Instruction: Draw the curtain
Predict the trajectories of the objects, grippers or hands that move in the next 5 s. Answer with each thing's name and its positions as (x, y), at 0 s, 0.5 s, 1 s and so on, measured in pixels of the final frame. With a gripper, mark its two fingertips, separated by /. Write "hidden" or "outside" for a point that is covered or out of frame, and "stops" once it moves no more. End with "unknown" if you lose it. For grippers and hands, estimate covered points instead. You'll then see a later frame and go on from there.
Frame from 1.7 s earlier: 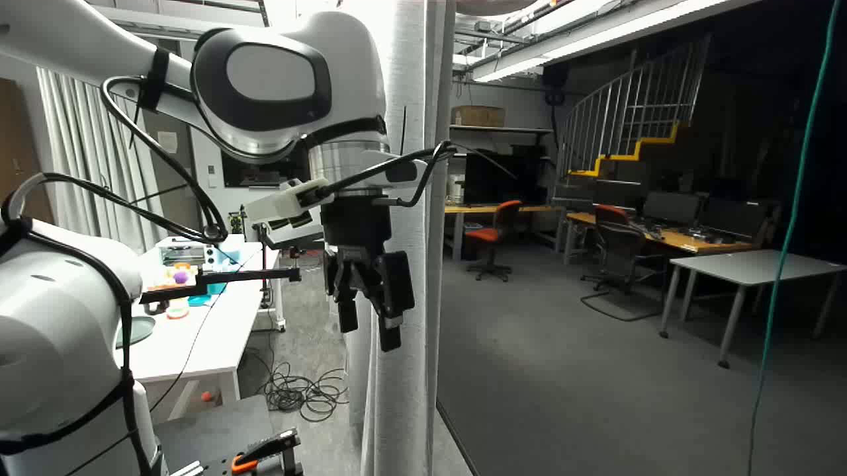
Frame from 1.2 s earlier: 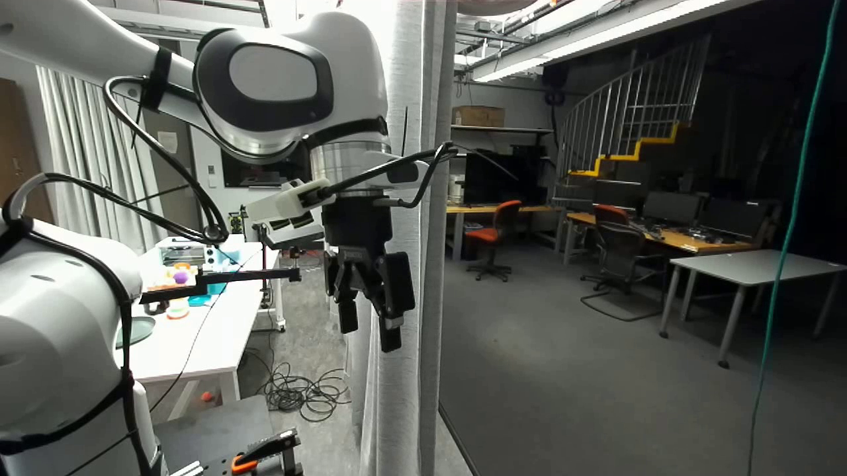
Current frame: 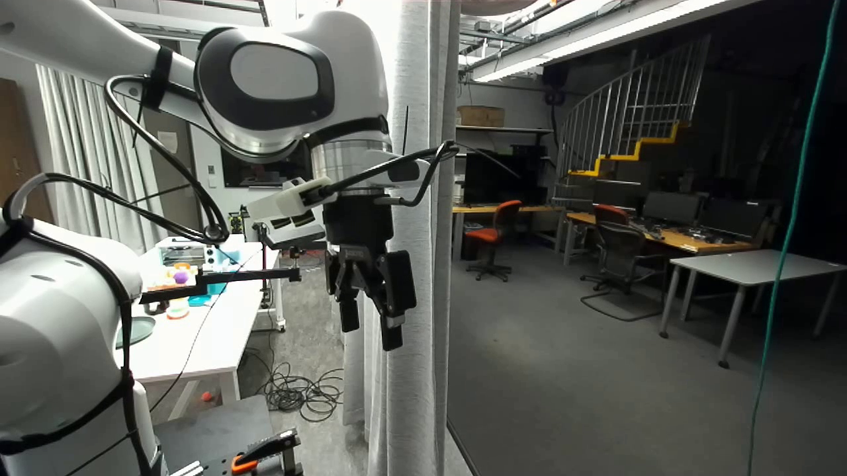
gripper: (393, 346)/(353, 331) (410, 333)/(367, 322) (445, 307)/(400, 304) (469, 282)/(429, 277) (464, 274)/(426, 270) (463, 276)/(424, 271) (451, 272)/(413, 270) (456, 251)/(420, 251) (467, 243)/(432, 244) (459, 250)/(425, 251) (457, 252)/(422, 254)

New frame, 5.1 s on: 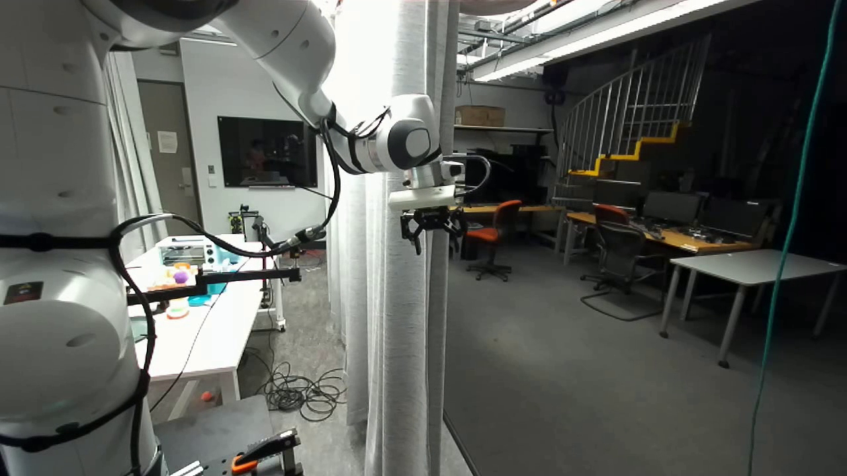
gripper: (457, 250)/(422, 253) (453, 242)/(419, 243) (454, 224)/(421, 224) (456, 216)/(423, 214) (447, 222)/(415, 220) (442, 234)/(423, 233) (440, 238)/(439, 238) stops

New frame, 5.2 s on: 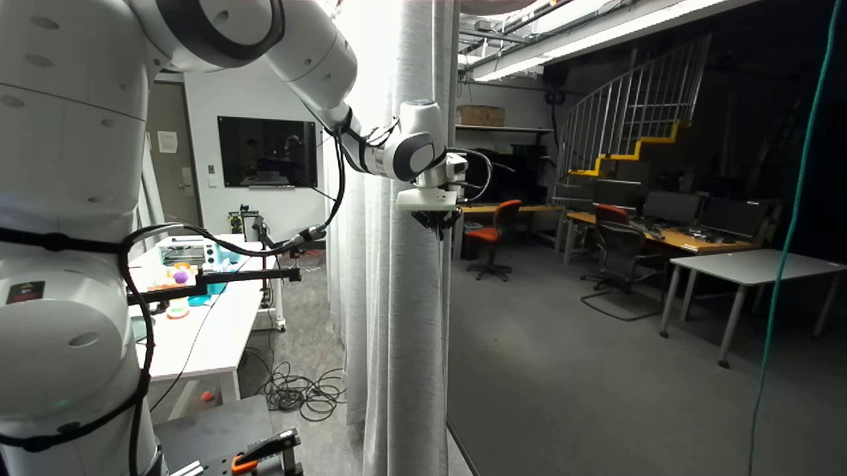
light grey curtain: (394, 231) (394, 231) (394, 231) (394, 231) (394, 231) (396, 233) (408, 234) (419, 233) (430, 232) (443, 232) (463, 233)
gripper: (441, 238)/(440, 238) (441, 238)/(440, 238) (441, 238)/(440, 238) (441, 238)/(440, 238) (441, 239)/(440, 239) (458, 243)/(457, 243) (482, 252)/(481, 251) (512, 264)/(511, 264) (524, 307)/(523, 307) (549, 346)/(548, 345) (578, 388)/(577, 387)

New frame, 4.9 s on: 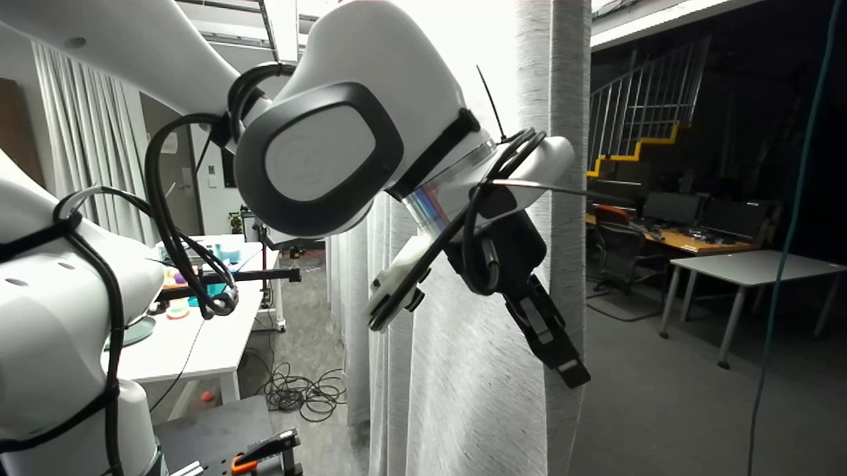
light grey curtain: (461, 233) (480, 233) (492, 234) (456, 229) (425, 226) (413, 226) stops
gripper: (577, 377)/(576, 376) (598, 451)/(597, 448) outside (562, 388)/(561, 386) (492, 307)/(492, 306) (468, 278)/(467, 277) (460, 265)/(459, 265) stops

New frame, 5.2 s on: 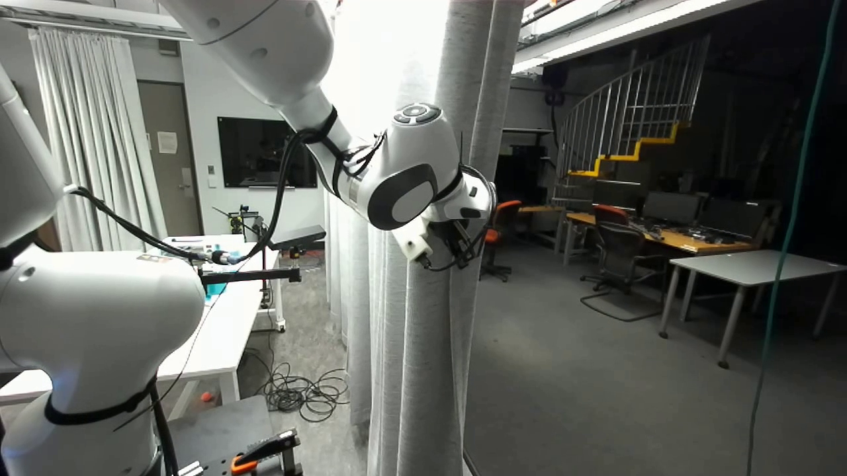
light grey curtain: (412, 225) (415, 225) (423, 227) (434, 229) (433, 228) (429, 226) (432, 226) (434, 226) (437, 227) (467, 228) (490, 230)
gripper: (462, 264)/(459, 259) (468, 277)/(453, 257) (495, 297)/(471, 275) (519, 283)/(489, 269) (507, 242)/(479, 236) (499, 242)/(475, 236) (505, 245)/(488, 241) (501, 250)/(498, 250) (507, 261)/(507, 261) (578, 313)/(577, 312) (645, 364)/(644, 362)

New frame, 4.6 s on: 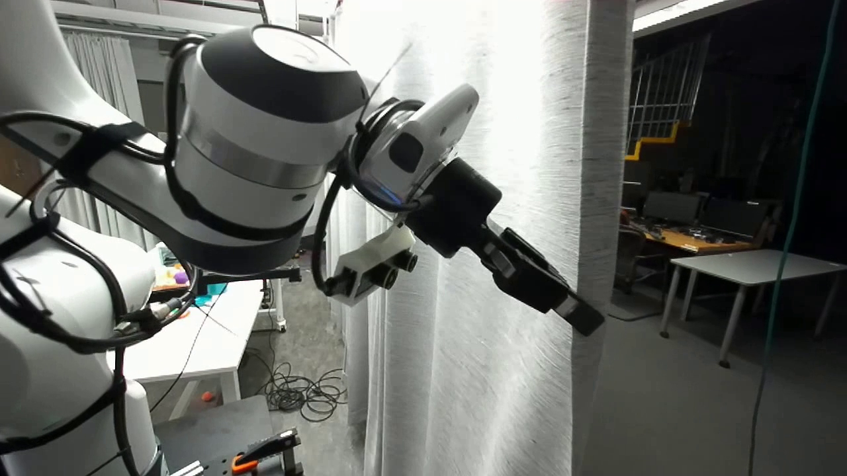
light grey curtain: (474, 229) (494, 231) (487, 231) (456, 230) (484, 229) (589, 235) (596, 235) (599, 237) (602, 238) (593, 235) (561, 230)
gripper: (590, 323)/(590, 322) (654, 371)/(653, 369) (646, 369)/(645, 366) (564, 289)/(564, 288) (640, 289)/(639, 288) outside outside outside outside outside (729, 378)/(727, 377)

